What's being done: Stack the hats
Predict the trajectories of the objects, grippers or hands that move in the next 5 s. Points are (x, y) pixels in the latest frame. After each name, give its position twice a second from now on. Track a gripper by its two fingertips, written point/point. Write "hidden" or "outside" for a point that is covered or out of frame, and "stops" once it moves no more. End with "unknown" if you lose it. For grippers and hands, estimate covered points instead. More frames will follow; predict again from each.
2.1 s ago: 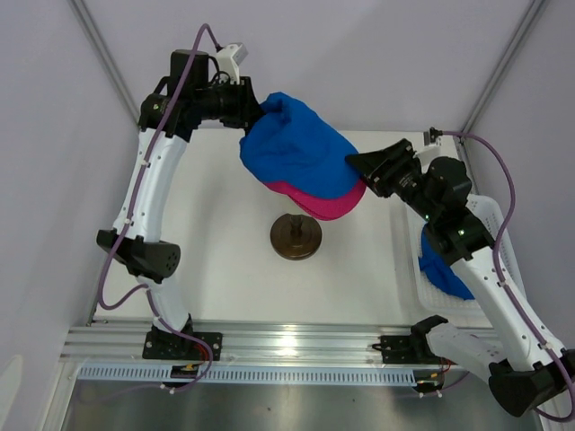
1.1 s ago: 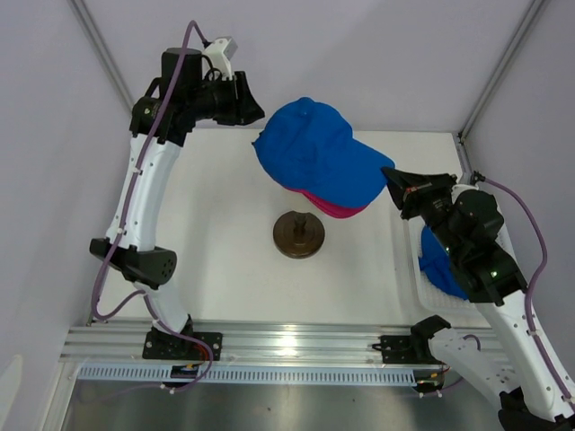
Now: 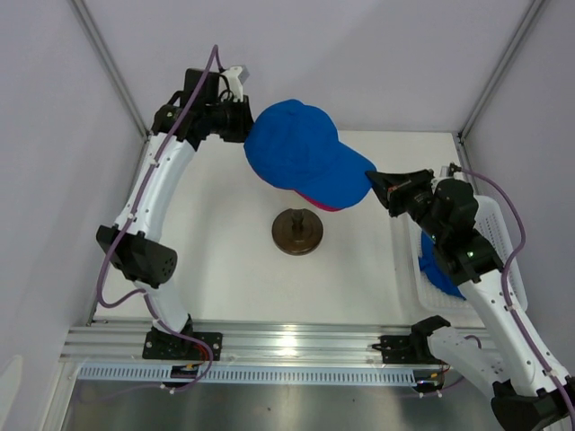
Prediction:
blue baseball cap: (305, 154) (305, 153) (305, 145) (305, 140) stops
pink baseball cap: (306, 161) (305, 159) (305, 151) (305, 146) stops
mannequin head stand with wooden base: (296, 188) (294, 187) (294, 182) (293, 178) stops
robot's left gripper: (258, 137)/(260, 137) (252, 151)/(255, 151) (200, 134)/(225, 131) (217, 142)/(236, 138) (227, 135)/(242, 133) (237, 132)/(251, 129) (242, 136)/(251, 134) (240, 142)/(250, 140) (226, 124)/(249, 120) (188, 128)/(216, 118) (178, 138)/(206, 135)
robot's right gripper: (366, 176)/(366, 176) (369, 168)/(369, 168) (370, 150)/(370, 150) (365, 134)/(365, 134) (364, 134)/(364, 134) (365, 133)/(365, 133) (362, 137)/(362, 137) (363, 146)/(363, 146) (365, 138)/(377, 147) (409, 128)/(429, 144) (452, 205)/(472, 231)

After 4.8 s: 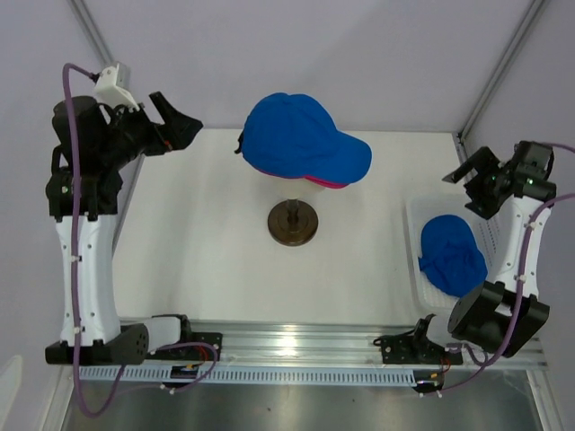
blue cap with black strap: (452, 257) (452, 257) (452, 257) (456, 246) (460, 212) (444, 168) (451, 169) (459, 187) (448, 194) (437, 200) (437, 200)
robot's left gripper: (170, 127)/(200, 122) (190, 152)/(216, 149) (199, 168)/(223, 164) (194, 166)/(219, 162) (194, 156)/(221, 162) (278, 160)/(304, 165) (370, 165)/(400, 173) (398, 200)/(424, 208) (417, 220)/(445, 228) (420, 229)/(448, 228) (416, 217)/(441, 209)
robot's right gripper: (446, 181)/(467, 205) (460, 230)/(475, 259) (463, 261)/(476, 287) (468, 272)/(468, 272) (482, 184)/(482, 184) (471, 137)/(471, 137) (492, 140)/(492, 140) (500, 155)/(500, 155) (489, 168)/(489, 168) (473, 173)/(473, 173) (474, 176)/(474, 176)

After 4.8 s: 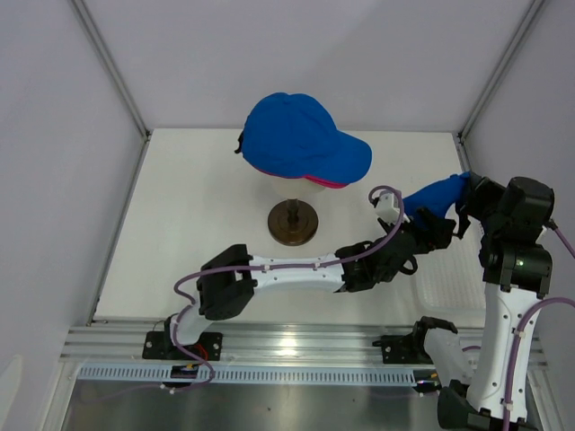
blue cap with black strap: (437, 200) (438, 200) (432, 202) (403, 204) (372, 198) (365, 185) (360, 176) (356, 170) (353, 173) (337, 164) (331, 157)
robot's left gripper: (424, 225)/(452, 220) (428, 202)/(434, 200) (419, 202)/(419, 202) (420, 186)/(420, 186) (396, 191)/(396, 191) (383, 172)/(383, 172) (382, 157)/(382, 157) (382, 152)/(382, 152) (385, 151)/(385, 151) (368, 127)/(368, 127) (367, 119)/(367, 119)
robot's right gripper: (472, 174)/(472, 174) (470, 180)/(470, 180) (492, 183)/(491, 186) (466, 184)/(495, 211) (399, 202)/(423, 208) (391, 206)/(394, 212) (377, 206)/(379, 205) (365, 197)/(365, 196) (368, 193)/(364, 187) (376, 197)/(367, 190) (361, 205)/(353, 196)

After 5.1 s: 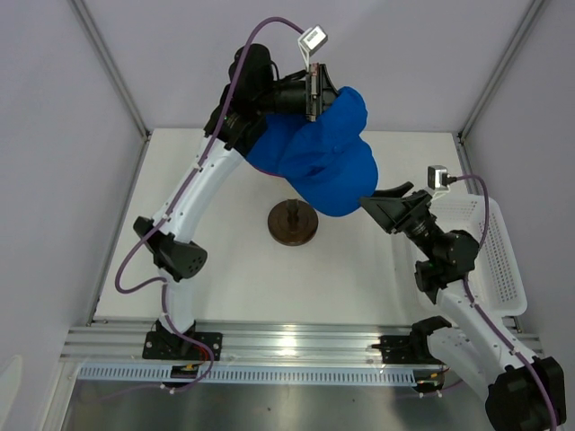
blue cap with black strap: (331, 156) (337, 150) (326, 138) (313, 133) (314, 104) (311, 105) (311, 107) (308, 102) (305, 110) (304, 120) (304, 128)
robot's left gripper: (366, 120)/(366, 120) (363, 121)/(363, 121) (281, 94)/(281, 94) (260, 105)/(260, 105) (224, 94)/(239, 86) (220, 105)/(235, 98) (240, 114)/(245, 112) (232, 94)/(232, 94) (227, 89)/(227, 89) (234, 111)/(234, 111) (239, 127)/(239, 127)
robot's right gripper: (360, 196)/(355, 190) (362, 169)/(362, 169) (400, 133)/(400, 133) (382, 117)/(382, 117) (380, 97)/(380, 97) (377, 98)/(377, 98) (376, 101)/(376, 101) (376, 101)/(376, 101) (368, 109)/(368, 109) (369, 126)/(369, 126) (373, 132)/(373, 132)

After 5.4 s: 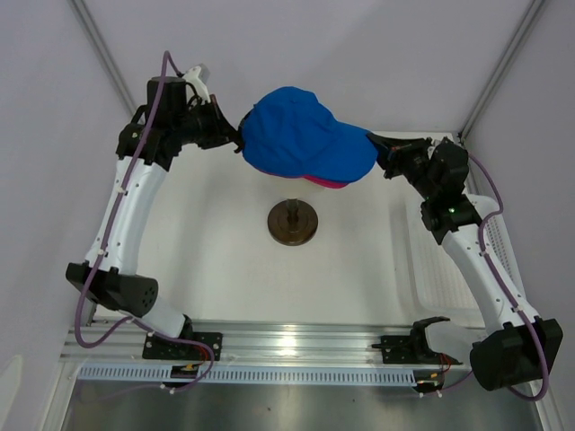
robot's left gripper: (238, 135)/(238, 135) (240, 143)/(240, 143) (236, 143)/(236, 143) (239, 147)/(239, 147) (243, 147)/(243, 147) (243, 149)/(243, 149) (230, 145)/(242, 144) (191, 118)/(228, 116) (231, 95)/(254, 98) (254, 106)/(258, 106) (249, 121)/(254, 121)
robot's right gripper: (369, 136)/(369, 136) (369, 139)/(368, 143) (367, 140)/(367, 142) (365, 140)/(365, 143) (366, 133)/(365, 142) (363, 126)/(364, 145) (368, 120)/(374, 139) (370, 118)/(382, 130) (354, 122)/(370, 125) (354, 134)/(371, 139) (353, 138)/(371, 143)

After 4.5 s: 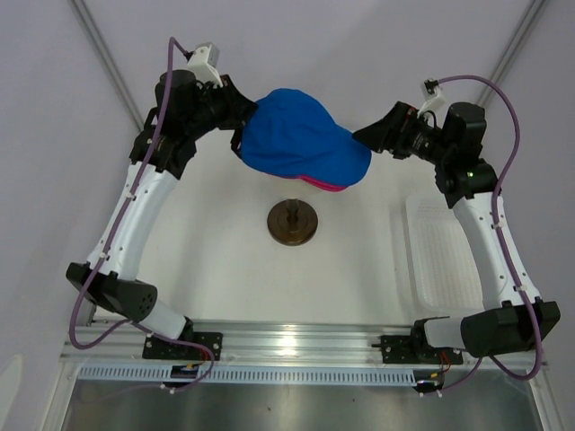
robot's left gripper: (253, 107)/(258, 107) (247, 121)/(254, 121) (211, 106)/(236, 102) (240, 100)/(243, 100) (257, 117)/(257, 117) (253, 116)/(253, 116) (254, 112)/(254, 112) (239, 113)/(256, 112) (182, 91)/(219, 83) (180, 192)/(212, 191) (188, 219)/(218, 218)
robot's right gripper: (354, 135)/(371, 139) (353, 138)/(371, 143) (355, 134)/(374, 138) (359, 131)/(379, 134) (359, 131)/(379, 135) (357, 136)/(377, 139) (357, 137)/(378, 139) (372, 137)/(397, 142) (408, 129)/(438, 141) (420, 172)/(451, 186) (414, 191)/(442, 206)

